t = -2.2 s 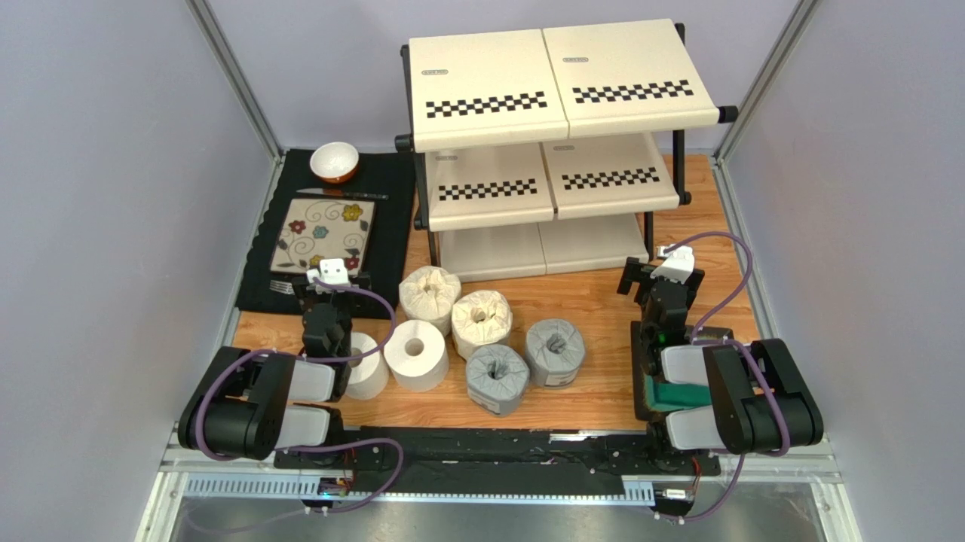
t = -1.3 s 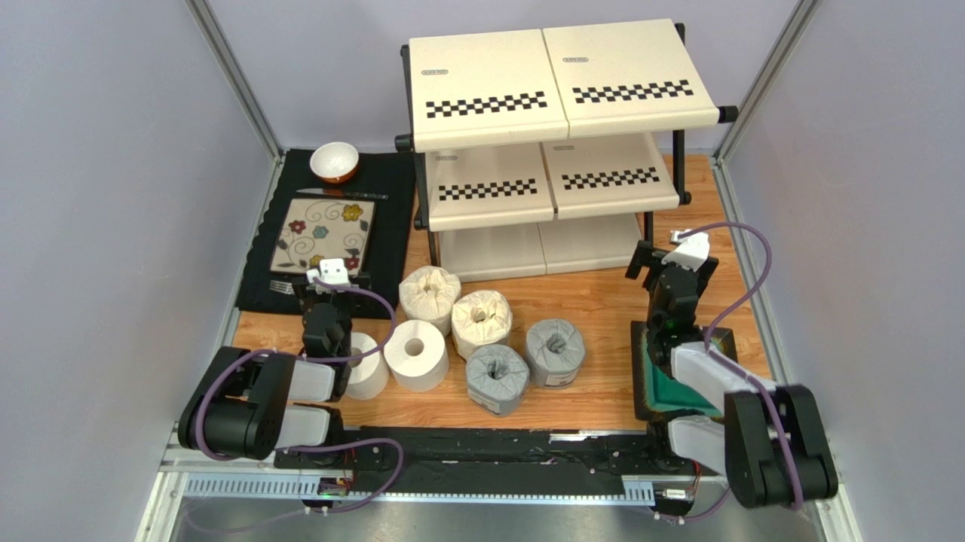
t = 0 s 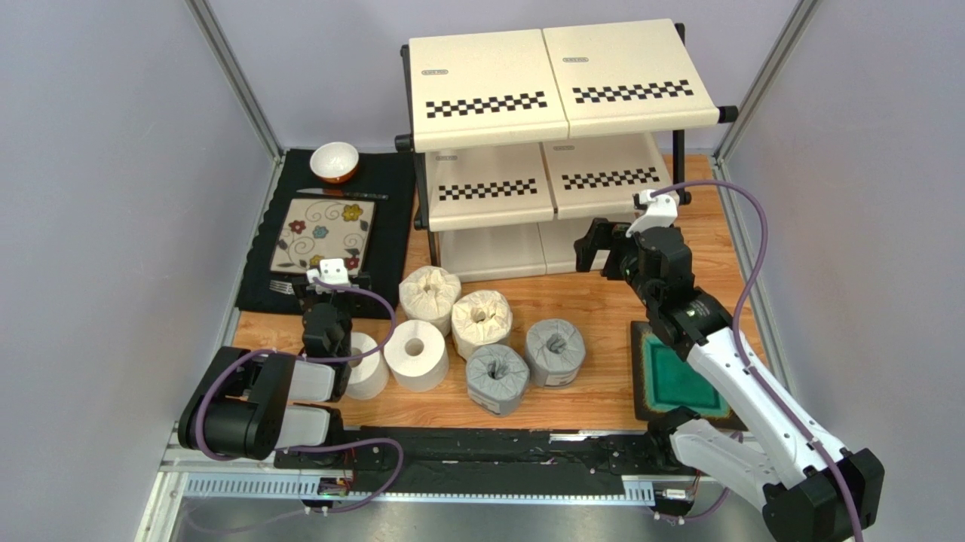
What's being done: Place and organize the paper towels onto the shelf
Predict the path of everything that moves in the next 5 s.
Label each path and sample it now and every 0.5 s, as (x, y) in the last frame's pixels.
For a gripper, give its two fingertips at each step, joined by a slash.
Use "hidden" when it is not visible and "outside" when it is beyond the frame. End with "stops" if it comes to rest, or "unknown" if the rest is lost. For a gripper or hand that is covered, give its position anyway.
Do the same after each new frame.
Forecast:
white paper towel roll: (416, 355) (416, 355) (416, 355) (416, 355) (416, 355) (416, 355) (416, 355) (419, 351) (457, 301) (503, 203) (532, 105)
robot's right gripper: (576, 244)/(620, 246) (484, 297)/(529, 278) (421, 335)/(464, 320) (418, 340)/(452, 335) (418, 348)/(450, 345) (422, 343)/(450, 341) (425, 343)/(443, 342) (429, 337)/(448, 333) (478, 294)/(499, 289) (528, 198)/(553, 193) (557, 82)/(584, 83)

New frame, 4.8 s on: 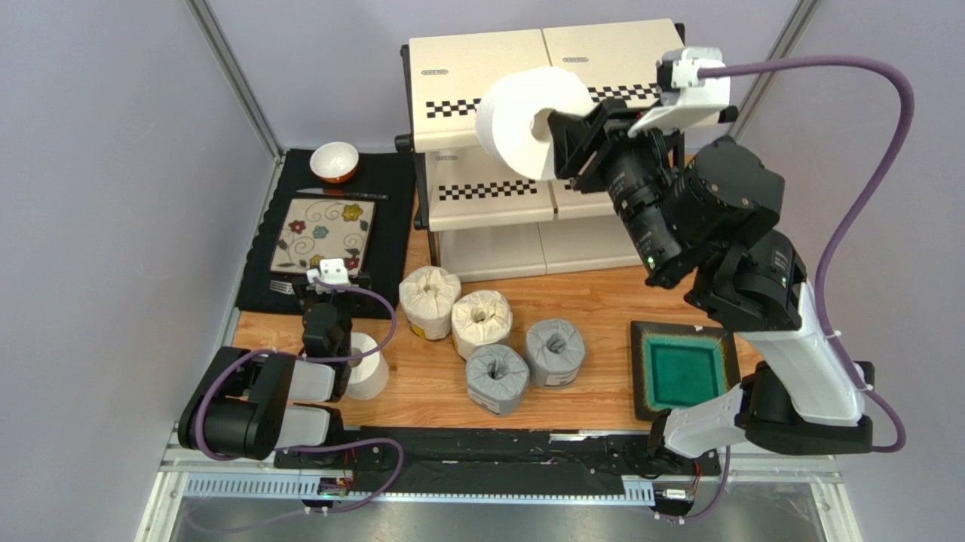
white paper towel roll: (534, 123) (529, 62) (529, 59) (534, 57) (528, 60) (526, 57) (515, 49) stops
robot's right gripper: (557, 114)/(585, 113) (550, 56)/(576, 56) (549, 51)/(574, 52) (554, 50)/(578, 52) (550, 53)/(573, 55) (545, 48)/(579, 51) (539, 50)/(578, 54) (543, 114)/(594, 114) (437, 284)/(480, 260) (405, 335)/(443, 317) (386, 352)/(421, 337)

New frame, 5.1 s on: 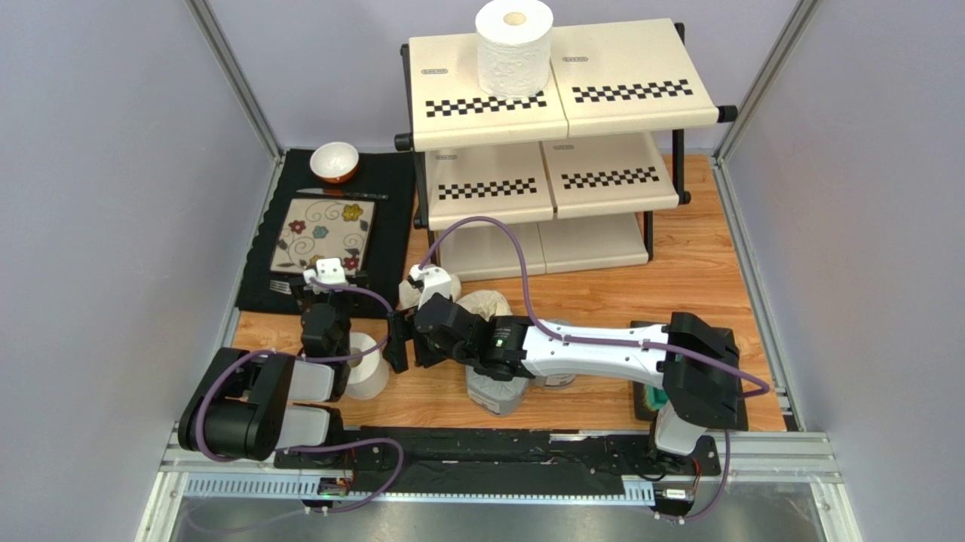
robot's left gripper: (315, 274)/(357, 269) (315, 274)/(357, 269) (314, 274)/(357, 269) (315, 274)/(357, 270) (315, 274)/(357, 270) (307, 270)/(350, 264) (297, 279)/(340, 268) (294, 280)/(338, 268) stops
robot's right gripper: (385, 355)/(420, 341) (374, 359)/(406, 350) (366, 360)/(395, 353) (366, 363)/(394, 356) (378, 365)/(406, 358) (379, 356)/(405, 351) (361, 347)/(391, 339) stops

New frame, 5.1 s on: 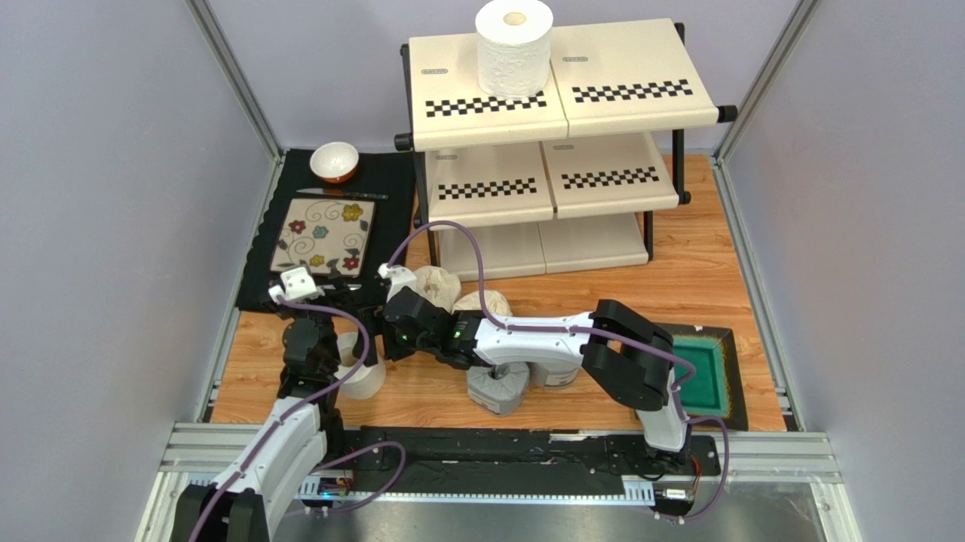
white paper towel roll: (356, 366) (356, 366) (356, 366) (375, 371) (422, 368) (456, 333) (496, 275) (571, 164) (623, 74) (617, 52) (597, 53)
robot's left gripper: (289, 279)/(333, 265) (286, 277)/(329, 262) (284, 277)/(327, 262) (283, 277)/(327, 261) (293, 276)/(336, 264) (303, 271)/(345, 262) (309, 270)/(352, 263) (315, 277)/(357, 272) stops
robot's right gripper: (355, 352)/(387, 340) (346, 349)/(378, 337) (356, 352)/(378, 344) (375, 357)/(389, 351) (425, 359)/(438, 353) (469, 327)/(484, 320) (502, 270)/(520, 262) (603, 146)/(627, 144) (653, 50)/(677, 55) (630, 45)/(647, 50) (618, 42)/(634, 47)

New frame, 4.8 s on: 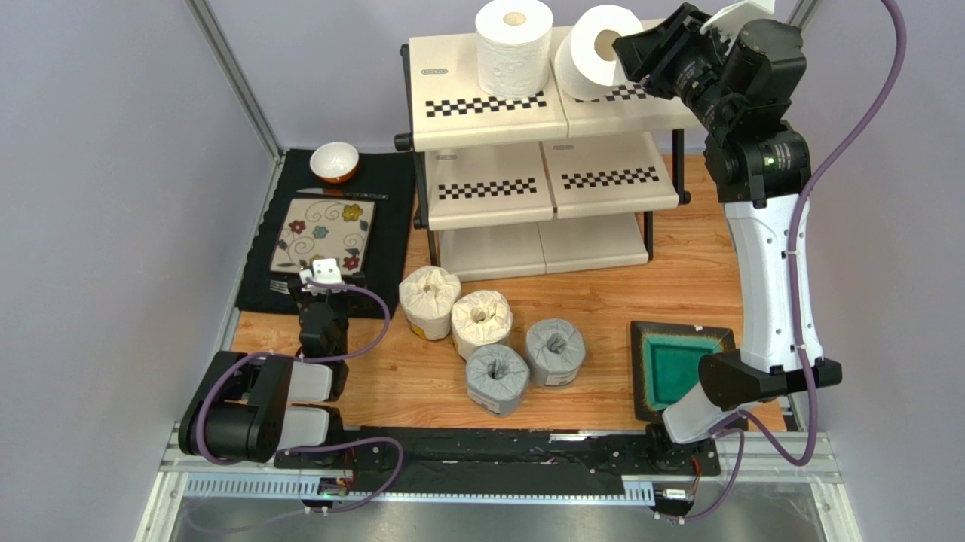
robot's right gripper: (623, 41)/(639, 46) (620, 41)/(636, 47) (621, 40)/(637, 46) (617, 33)/(643, 42) (615, 43)/(641, 52) (548, 37)/(579, 35) (409, 100)/(440, 89) (408, 61)/(443, 51) (409, 56)/(444, 49) (426, 47)/(460, 44) (434, 53)/(469, 52)

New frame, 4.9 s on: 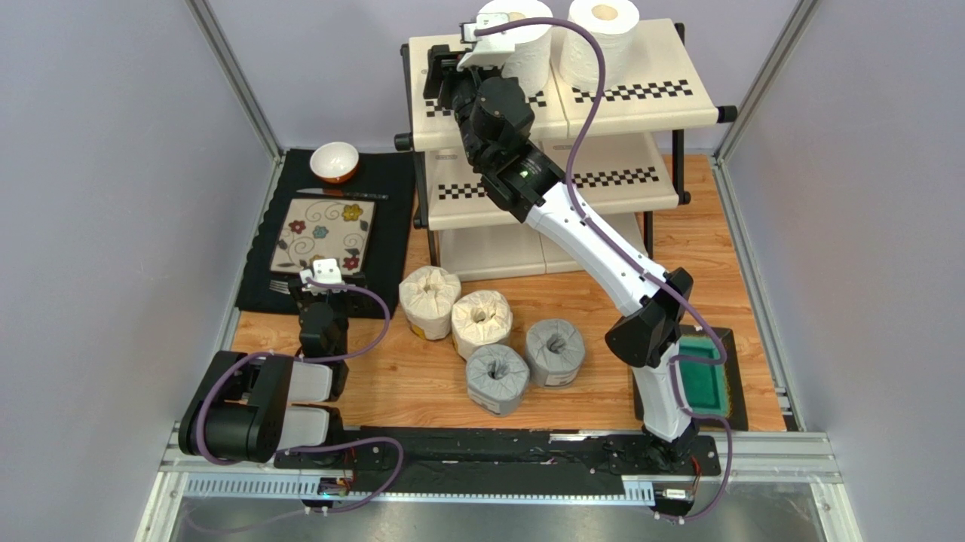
robot's right gripper: (433, 52)/(468, 50) (443, 53)/(477, 52) (454, 51)/(489, 52) (443, 55)/(478, 51) (460, 74)/(498, 61) (698, 14)/(747, 29) (680, 7)/(726, 18) (663, 24)/(705, 31) (651, 14)/(687, 14) (634, 22)/(667, 18) (632, 20)/(663, 17)

